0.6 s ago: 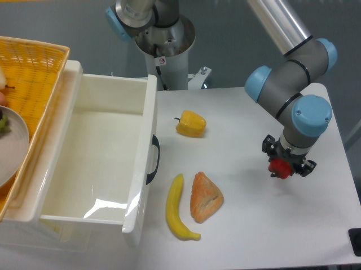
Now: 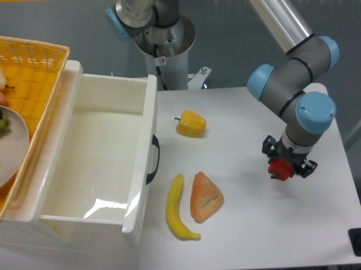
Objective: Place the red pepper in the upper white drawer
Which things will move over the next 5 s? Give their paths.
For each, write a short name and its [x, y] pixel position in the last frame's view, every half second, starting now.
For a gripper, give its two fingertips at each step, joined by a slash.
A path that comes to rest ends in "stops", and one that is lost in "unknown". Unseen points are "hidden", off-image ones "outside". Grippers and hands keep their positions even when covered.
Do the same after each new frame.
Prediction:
red bell pepper: [280, 169] [270, 155] [261, 141] [234, 129] [195, 119] [155, 116] [122, 118] [112, 124] [109, 132] [108, 142] [108, 146]
gripper: [282, 171]/[278, 168] [284, 164]/[280, 161] [266, 143]/[261, 140] [239, 135]/[234, 132] [198, 122]/[193, 119] [157, 123]/[153, 120] [126, 124]/[123, 120] [117, 128]/[114, 124] [113, 140]/[111, 136] [107, 148]/[105, 143] [107, 151]/[105, 146]

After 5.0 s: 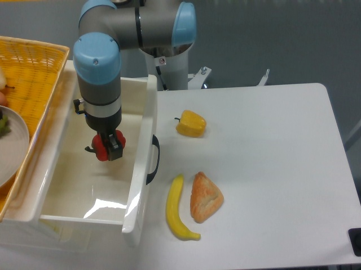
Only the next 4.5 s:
red bell pepper: [108, 146] [108, 147] [110, 149] [112, 153] stops
gripper: [107, 151]/[105, 146] [107, 153]/[105, 148] [111, 160]/[102, 141] [113, 163]/[100, 136] [113, 161]/[99, 135] [119, 154]/[101, 128] [152, 150]/[123, 129] [221, 145]/[185, 131] [276, 155]/[241, 144] [295, 155]/[265, 139]

